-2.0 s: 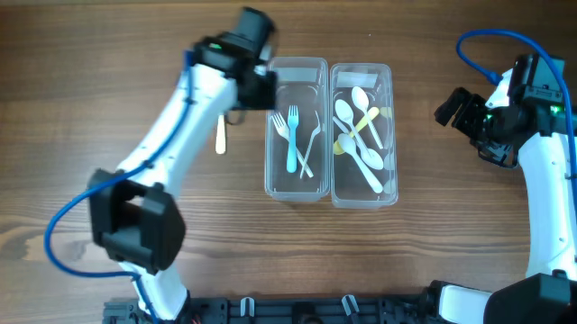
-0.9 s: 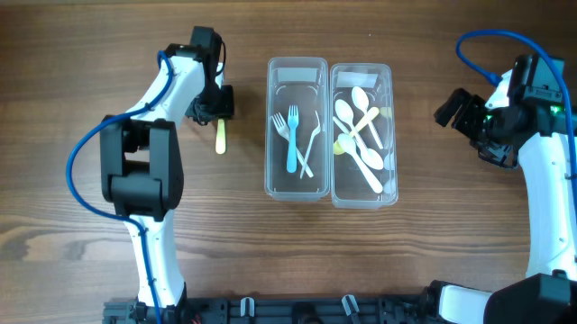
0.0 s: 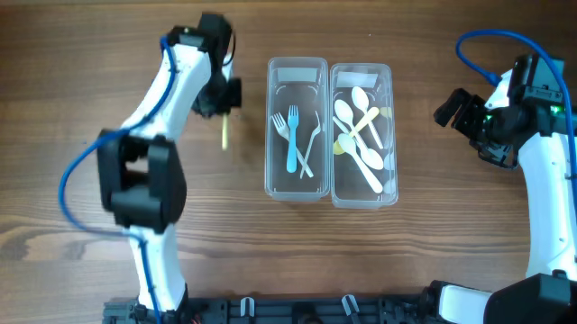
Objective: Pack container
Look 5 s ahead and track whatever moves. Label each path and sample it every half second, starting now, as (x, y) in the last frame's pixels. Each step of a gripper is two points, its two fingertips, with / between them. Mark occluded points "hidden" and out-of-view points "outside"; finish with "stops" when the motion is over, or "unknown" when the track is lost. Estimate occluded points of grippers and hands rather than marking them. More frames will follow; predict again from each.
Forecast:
yellow plastic fork: (225, 117) (278, 127) (301, 132) (304, 132) stops
robot's left gripper: (226, 113)/(226, 113) (297, 90)/(297, 90) (278, 92)/(306, 96) (160, 81)/(203, 79) (37, 186)/(114, 169) (36, 198)/(114, 181) (36, 198)/(114, 181) (36, 199)/(114, 181) (23, 159)/(90, 127) (119, 170)/(165, 150) (138, 183)/(179, 166)
robot's right gripper: (437, 114)/(474, 140) (437, 113)/(475, 140) (436, 100)/(472, 125) (441, 73)/(485, 77) (473, 133)/(549, 116) (474, 131)/(548, 116) (455, 153)/(519, 145) (443, 174)/(501, 169) stops

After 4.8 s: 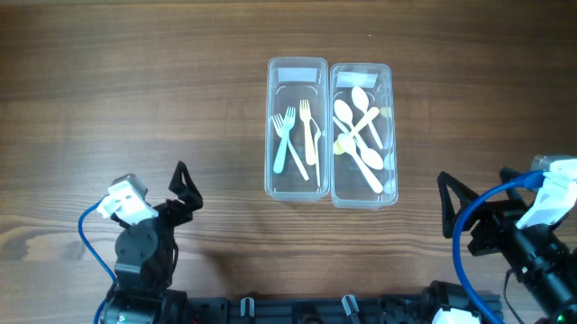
robot's left gripper: (139, 182)/(180, 164) (140, 185)/(179, 167) (151, 186)/(190, 171) (136, 183)/(174, 167) stops
robot's right gripper: (442, 175)/(500, 171) (442, 175)/(500, 171) (442, 175)/(500, 171) (442, 175)/(500, 171) (442, 175)/(500, 171) (450, 169)/(510, 168) (429, 161)/(486, 151) (406, 190)/(455, 178) (398, 193)/(444, 180) (411, 173)/(465, 158) (400, 175)/(452, 156)

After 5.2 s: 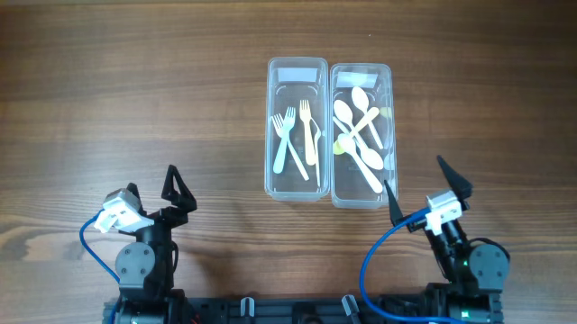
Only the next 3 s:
robot's right gripper: (387, 180)/(436, 158) (397, 175)/(447, 157) (401, 176)/(444, 156) (423, 171)/(421, 161) stops

